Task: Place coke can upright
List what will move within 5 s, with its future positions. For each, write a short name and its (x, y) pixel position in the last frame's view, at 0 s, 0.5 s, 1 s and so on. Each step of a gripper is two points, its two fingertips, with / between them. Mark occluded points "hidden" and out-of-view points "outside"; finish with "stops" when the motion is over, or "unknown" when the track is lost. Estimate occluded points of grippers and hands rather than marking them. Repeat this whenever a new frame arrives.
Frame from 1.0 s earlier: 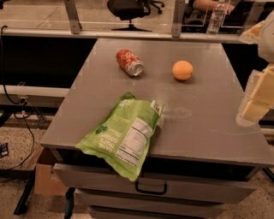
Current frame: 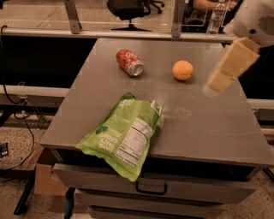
robot gripper: (208, 92)/(225, 30) (190, 77)/(220, 32) (173, 62)/(214, 34) (154, 47)/(205, 33) (132, 33)/(185, 27) (128, 42)/(180, 34) (124, 45)/(175, 34) (121, 45)/(172, 31) (114, 45)/(164, 32) (109, 50)/(156, 37) (111, 59)/(156, 45)

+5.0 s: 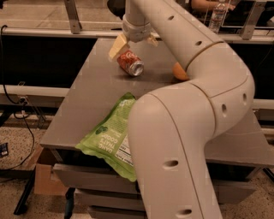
red coke can: (130, 63) (130, 63) (132, 61) (134, 57) (140, 48) (143, 45) (142, 48) (139, 54) (136, 59) (137, 63) (139, 66)
robot gripper: (111, 59)/(156, 45) (111, 63)/(150, 49) (115, 59)/(145, 48) (121, 51)/(139, 45) (130, 39)/(143, 37) (137, 35)/(147, 31) (138, 38)/(146, 33) (135, 46)/(143, 39) (132, 54)/(140, 44) (134, 58)/(142, 49) (137, 62)/(144, 53)

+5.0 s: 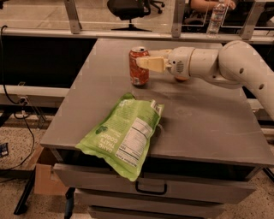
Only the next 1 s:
robot gripper: (137, 62)/(144, 53) (144, 66)/(157, 55) (150, 72)/(183, 53)

